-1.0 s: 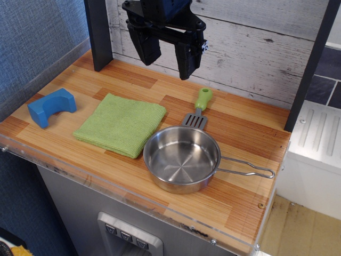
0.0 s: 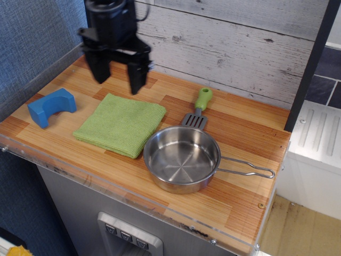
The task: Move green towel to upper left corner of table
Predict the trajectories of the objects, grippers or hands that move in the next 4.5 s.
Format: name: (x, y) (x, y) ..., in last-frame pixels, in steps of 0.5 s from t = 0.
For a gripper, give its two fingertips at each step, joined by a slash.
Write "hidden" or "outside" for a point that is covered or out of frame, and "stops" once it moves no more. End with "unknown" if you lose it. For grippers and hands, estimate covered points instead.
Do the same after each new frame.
green folded towel: (121, 124) (121, 124) (121, 124) (121, 124) (123, 110) (127, 90) (129, 79) (130, 82) stops
black robot gripper: (101, 82)/(134, 94) (94, 107)/(125, 118) (93, 123)/(123, 135) (94, 130)/(124, 141) (97, 118)/(128, 126) (104, 97)/(133, 103) (108, 85)/(137, 90) (108, 84)/(137, 89) (108, 68)/(141, 71) (107, 49)/(143, 52)

